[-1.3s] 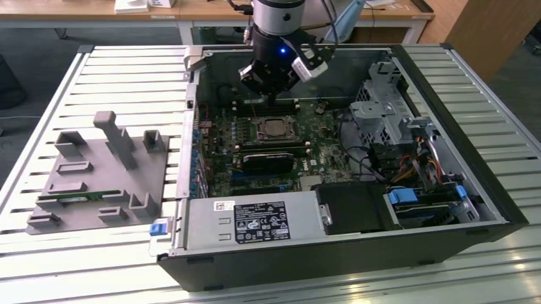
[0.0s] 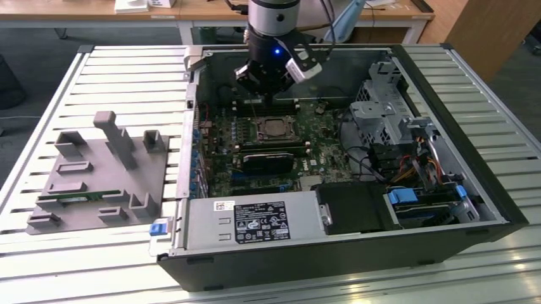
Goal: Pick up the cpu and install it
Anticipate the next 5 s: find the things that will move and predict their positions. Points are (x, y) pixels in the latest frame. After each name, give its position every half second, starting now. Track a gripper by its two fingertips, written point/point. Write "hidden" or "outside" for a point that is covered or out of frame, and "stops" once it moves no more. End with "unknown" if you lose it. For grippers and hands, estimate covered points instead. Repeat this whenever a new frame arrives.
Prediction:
gripper: (267, 109)/(267, 109) (266, 109)/(266, 109) (265, 109)/(264, 109) (263, 109)/(263, 109) (261, 109)/(261, 109) (260, 109)/(259, 109) (258, 109)/(257, 109) (254, 110)/(254, 110) (250, 110)/(250, 110) stops

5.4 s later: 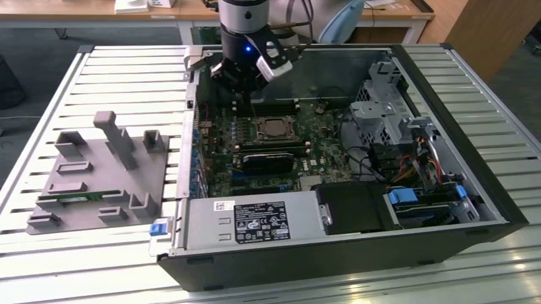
metal CPU socket lever: (254, 111) (254, 111) (254, 111) (254, 111) (255, 110) (257, 110) (260, 110) (263, 111) (266, 111) stops
gripper: (246, 107)/(246, 107) (246, 106)/(245, 106) (246, 105)/(245, 105) (247, 105)/(247, 105) (249, 105)/(248, 105) (251, 105)/(250, 105) (252, 105)/(252, 105) (254, 105)/(254, 105) (257, 105)/(257, 105) stops

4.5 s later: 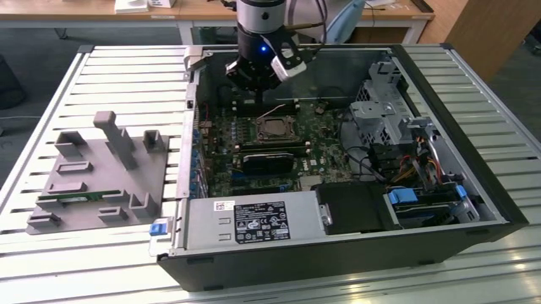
gripper: (258, 105)/(258, 105) (259, 106)/(259, 106) (263, 106)/(263, 106) (264, 108)/(263, 108) (264, 108)/(263, 108) (264, 109)/(263, 109) (265, 109)/(264, 109) (266, 110)/(266, 110) (269, 111)/(269, 111) stops

